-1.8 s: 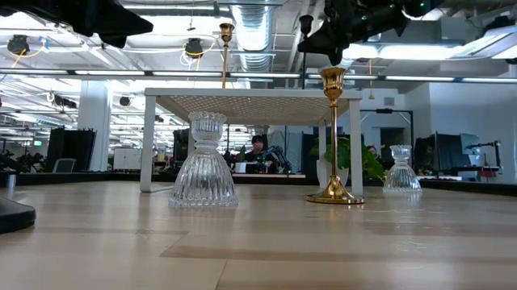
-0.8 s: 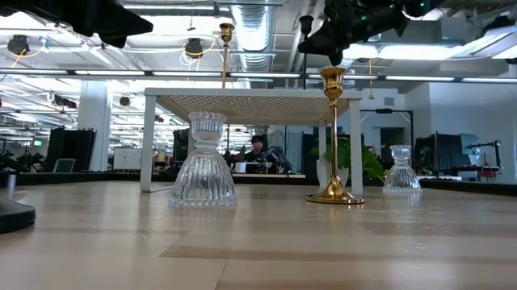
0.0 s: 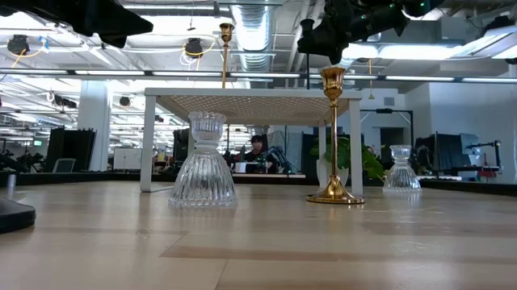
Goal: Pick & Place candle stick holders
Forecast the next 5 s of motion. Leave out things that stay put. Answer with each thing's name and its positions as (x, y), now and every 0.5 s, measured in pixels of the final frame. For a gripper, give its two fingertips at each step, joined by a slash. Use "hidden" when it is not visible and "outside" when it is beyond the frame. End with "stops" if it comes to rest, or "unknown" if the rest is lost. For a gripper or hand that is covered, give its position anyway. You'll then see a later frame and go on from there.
robot's right gripper: (297, 44)/(297, 50) (298, 47)/(298, 53) (305, 62)/(307, 72) (332, 52)/(332, 61) (375, 38)/(372, 47) (381, 77)/(377, 85) (401, 89)/(398, 95) (421, 113)/(420, 113) (403, 119)/(403, 119) (376, 161)/(376, 161) (370, 194)/(370, 194)

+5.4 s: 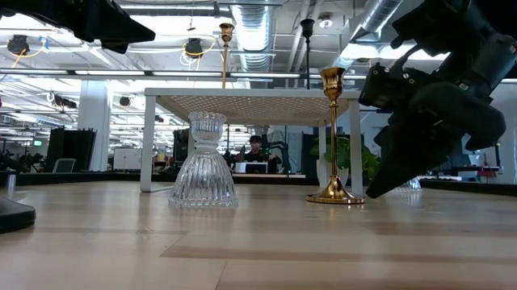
gold candlestick holder: (334, 137) (334, 137) (334, 137) (334, 137) (334, 137) (334, 137) (334, 137) (334, 137) (333, 135) (325, 121) (330, 99)
white mesh shelf: (252, 137) (252, 137) (252, 137) (252, 137) (252, 137) (252, 137) (252, 137) (252, 137) (252, 137) (245, 136) (240, 136)
robot's right gripper: (372, 195)/(372, 195) (363, 192)/(363, 192) (381, 154)/(381, 154) (395, 138)/(395, 138) (371, 147)/(366, 151) (346, 166)/(340, 170) (330, 155)/(329, 158) (329, 156)/(329, 158) (329, 156)/(329, 156) (321, 141)/(321, 141) (325, 119)/(325, 119)

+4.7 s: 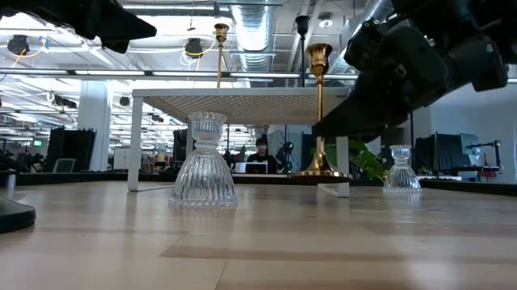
gold candlestick holder: (320, 113) (335, 83) (330, 36) (290, 20) (267, 23) (264, 27) stops
robot's left gripper: (154, 32)/(153, 31) (155, 36)/(155, 35) outside outside outside (245, 27)/(243, 14) (251, 7)/outside (266, 5)/outside (266, 4)/outside outside (265, 1)/(264, 0)
robot's right gripper: (315, 132)/(315, 133) (335, 98)/(335, 98) (328, 35)/(328, 36) (284, 30)/(284, 31) (265, 30)/(265, 30) (262, 37)/(262, 37) (261, 36)/(261, 37) stops

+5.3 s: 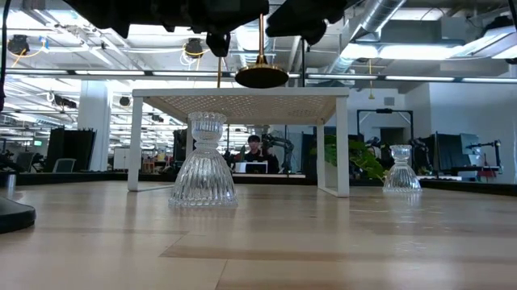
gold candlestick holder: (262, 27) (247, 44) (232, 61) (230, 68) (233, 69) stops
robot's left gripper: (264, 3)/(264, 2) (244, 15)/(244, 14) (232, 48)/(232, 47) (231, 56)/(231, 55) (235, 69)/(236, 67) (236, 65)/(238, 61) (228, 66)/(231, 58) (194, 52)/(194, 43) (181, 18)/(180, 18) (174, 1)/(174, 1) outside
robot's right gripper: (271, 24)/(269, 32) (312, 14)/(311, 16) (322, 31)/(322, 31) (328, 57)/(328, 57) (328, 52)/(328, 52) (328, 52)/(328, 52) (334, 46)/(334, 46) (347, 56)/(347, 56) (352, 94)/(352, 94) (343, 106)/(343, 106) (335, 106)/(335, 106)

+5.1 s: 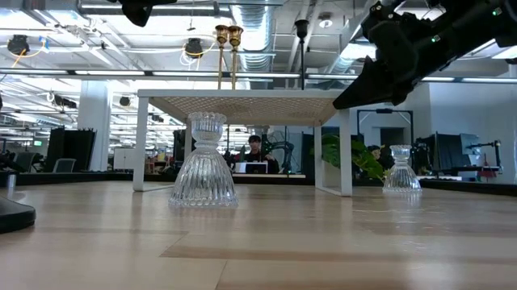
robot's left gripper: outside outside outside outside (80, 11)/(79, 11) (57, 29)/(56, 29) (54, 58)/(53, 58) (43, 58)/(42, 58) (48, 69)/(47, 68) outside outside
robot's right gripper: (335, 106)/(335, 106) (334, 108)/(334, 108) (355, 77)/(355, 77) (359, 71)/(359, 71) stops

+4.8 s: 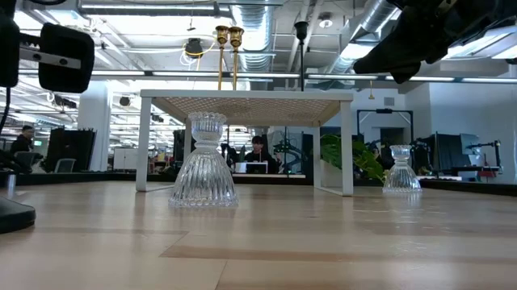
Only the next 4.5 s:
black candlestick holder: (8, 211) (8, 211) (8, 211) (8, 211) (8, 211) (8, 211) (8, 211) (44, 154) (79, 97) (115, 40)
robot's left gripper: outside outside (33, 96)/(17, 93) (30, 148)/outside (19, 118)/outside (25, 132)/outside outside outside (70, 42)/(65, 39) (132, 32)/(130, 30)
robot's right gripper: (357, 69)/(357, 69) (357, 69)/(357, 69) (357, 69)/(357, 69) (357, 69)/(357, 69) (357, 69)/(357, 69) (357, 69)/(357, 69) (358, 69)/(358, 69) (358, 69)/(358, 69) (357, 69)/(357, 69) (350, 44)/(350, 44)

